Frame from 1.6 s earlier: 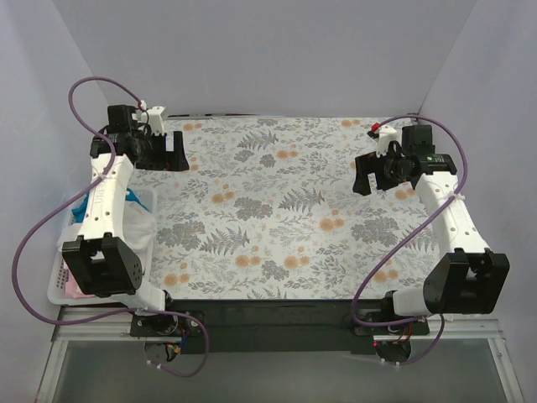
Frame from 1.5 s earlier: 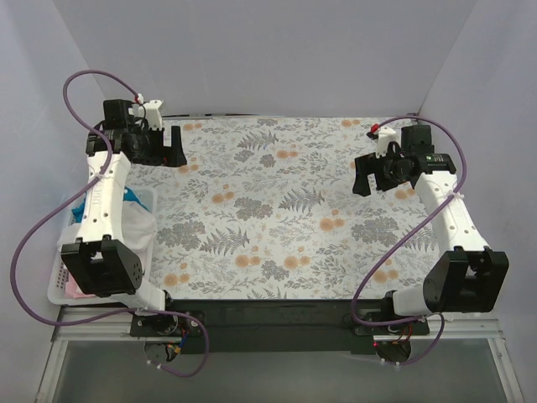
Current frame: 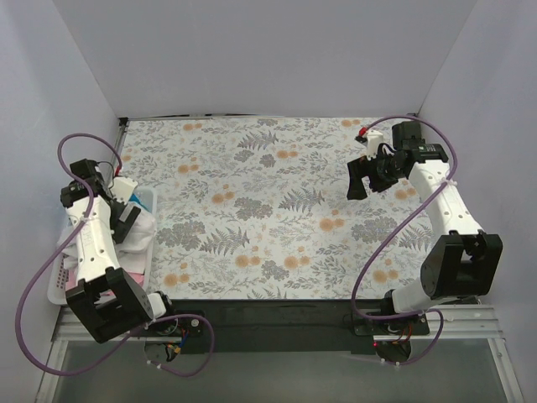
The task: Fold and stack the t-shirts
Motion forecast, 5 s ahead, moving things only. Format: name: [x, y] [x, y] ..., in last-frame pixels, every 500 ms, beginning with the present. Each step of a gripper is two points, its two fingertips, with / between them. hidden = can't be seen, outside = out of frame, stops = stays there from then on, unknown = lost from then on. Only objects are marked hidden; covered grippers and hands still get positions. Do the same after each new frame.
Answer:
white t-shirt: [113, 239] [173, 185] [232, 132] [277, 122] [277, 192] [277, 198] stops
robot's left gripper: [87, 226]/[118, 241] [100, 194]/[102, 195] [191, 70]/[194, 72] [247, 47]/[249, 49] [175, 187]/[200, 190] [220, 207]/[239, 217] [223, 219]/[232, 222] [180, 172]/[192, 173] [290, 187]/[296, 209] [318, 206]/[316, 230] [308, 213]/[308, 214]
robot's right gripper: [348, 196]/[369, 186] [349, 191]/[370, 182] [351, 182]/[372, 174] [368, 174]/[390, 170] [371, 191]/[393, 183] [333, 211]/[345, 201] [325, 225]/[336, 215] [332, 206]/[344, 198] [335, 174]/[348, 170] [330, 162]/[343, 161] [334, 169]/[334, 169]

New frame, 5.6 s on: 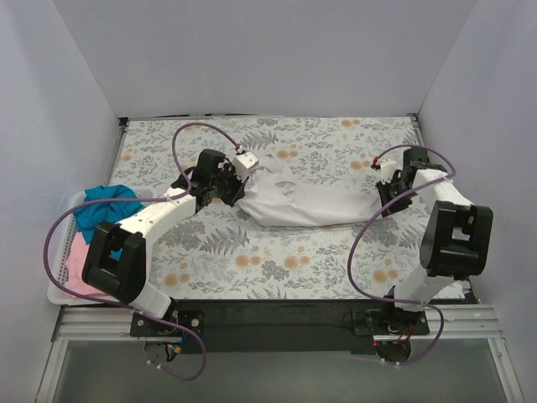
white t-shirt: [300, 199] [291, 218] [289, 222] [289, 222] [289, 222] [289, 222] [289, 222] [290, 221] [291, 219] stops
robot's left gripper: [243, 194]/[244, 195] [223, 234]/[224, 235] [220, 220]/[228, 229] [225, 224]/[237, 227] [220, 214]/[233, 217] [223, 210]/[234, 214] [235, 209]/[239, 211] [226, 197]/[228, 198] [255, 203]/[256, 204] [251, 192]/[252, 193] [236, 187]/[237, 189]
robot's right gripper: [383, 215]/[383, 215] [389, 250]/[389, 250] [361, 222]/[367, 215] [314, 240]/[319, 226] [308, 244]/[313, 233] [309, 245]/[314, 235] [309, 244]/[314, 237] [317, 236]/[317, 236] [325, 204]/[337, 191] [317, 228]/[326, 216] [316, 236]/[316, 236]

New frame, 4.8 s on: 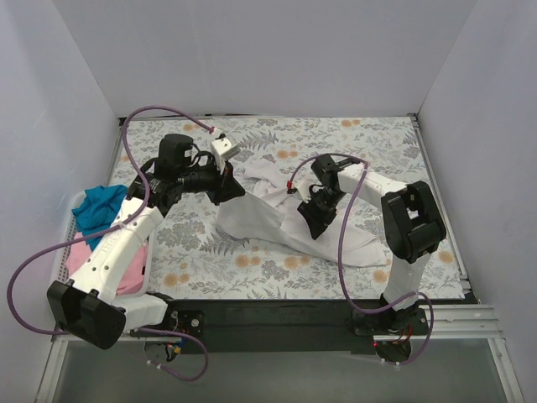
white t-shirt: [292, 217] [290, 209] [287, 199] [285, 198] [285, 199] [280, 196] [271, 178] [266, 138] [275, 172] [271, 190] [284, 81]
robot's left gripper: [245, 191]/[245, 192] [224, 184]/[225, 185] [209, 143]/[210, 144] [212, 159]/[213, 159] [212, 165]/[213, 166] [209, 169]/[211, 169] [197, 127]/[199, 127] [140, 80]/[142, 80] [80, 70]/[84, 71] [164, 87]/[167, 88] [153, 27]/[155, 27]
robot's right gripper: [313, 237]/[317, 232] [331, 197]/[331, 197] [373, 186]/[389, 174] [328, 252]/[331, 240] [320, 260]/[322, 250] [326, 255]/[326, 255] [347, 161]/[347, 161] [394, 96]/[394, 96] [474, 69]/[474, 69] [378, 98]/[378, 98] [410, 31]/[410, 31]

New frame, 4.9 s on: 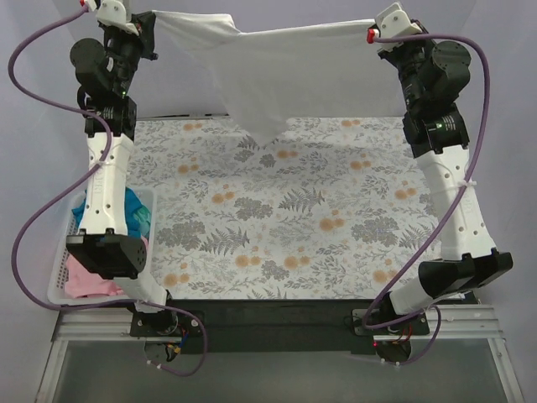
white t-shirt: [285, 71] [276, 137] [273, 179] [273, 186] [273, 186] [277, 208] [279, 213] [280, 220] stops
robot's left gripper: [151, 14]/[154, 14] [191, 170]/[193, 171] [202, 238]/[205, 246] [199, 221]/[203, 229] [200, 215]/[204, 219] [206, 256]/[208, 261] [211, 215]/[215, 217] [206, 234]/[209, 236] [223, 141]/[234, 145] stops
robot's right gripper: [413, 21]/[413, 21] [362, 158]/[362, 158] [358, 237]/[359, 215] [352, 216]/[358, 197] [353, 236]/[359, 225] [372, 246]/[377, 234] [360, 240]/[365, 231] [367, 262]/[371, 252] [358, 167]/[372, 154] [359, 165]/[373, 157] [355, 163]/[365, 156]

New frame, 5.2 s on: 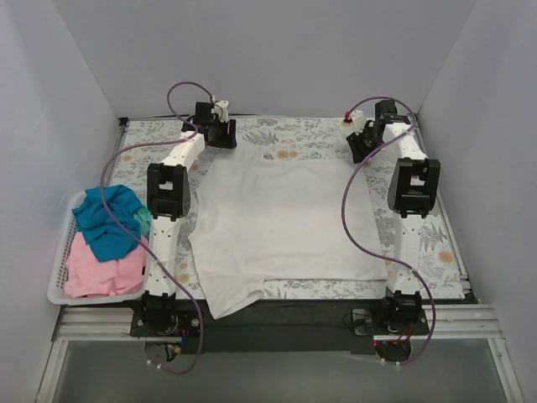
white t-shirt: [281, 222] [281, 221] [281, 221] [281, 221] [281, 224] [281, 231] [281, 235] stops
robot's left gripper: [223, 144]/[236, 145] [223, 143]/[234, 145] [228, 148]/[231, 149] [230, 149]/[231, 150] [227, 143]/[229, 143] [224, 170]/[225, 170] [222, 200]/[224, 200] [221, 203]/[223, 203] [220, 205]/[222, 205] [219, 205]/[220, 206] [220, 202]/[228, 207]
robot's right gripper: [355, 162]/[363, 155] [353, 158]/[353, 158] [354, 158]/[354, 158] [353, 162]/[353, 162] [359, 161]/[359, 161] [362, 175]/[362, 175] [363, 190]/[363, 190] [364, 187]/[364, 187] [364, 192]/[364, 192] [364, 198]/[364, 198] [363, 199]/[369, 187]

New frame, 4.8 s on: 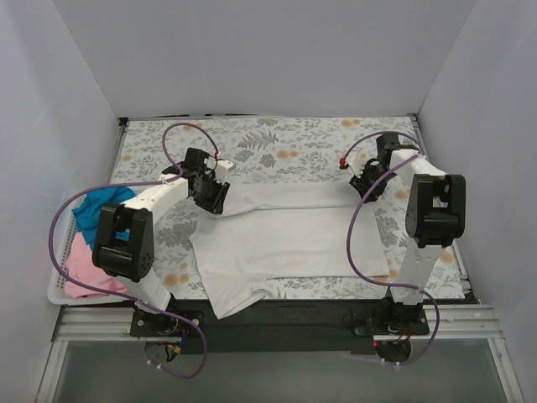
robot's left gripper: [216, 209]/[222, 212] [226, 189]/[236, 194] [225, 207]/[233, 211] [233, 220]/[235, 222] [243, 195]/[254, 205] [255, 208]/[261, 214] [263, 228]/[271, 240] [229, 199]/[242, 207] [233, 234]/[238, 238] [224, 209]/[232, 215] [203, 199]/[213, 201]
robot's right gripper: [364, 201]/[367, 195] [361, 188]/[368, 177] [363, 198]/[366, 193] [365, 200]/[367, 196] [365, 203]/[368, 199] [365, 204]/[368, 200] [365, 202]/[368, 198] [365, 201]/[368, 197] [366, 200]/[368, 197] [366, 193]/[368, 190] [362, 190]/[363, 188]

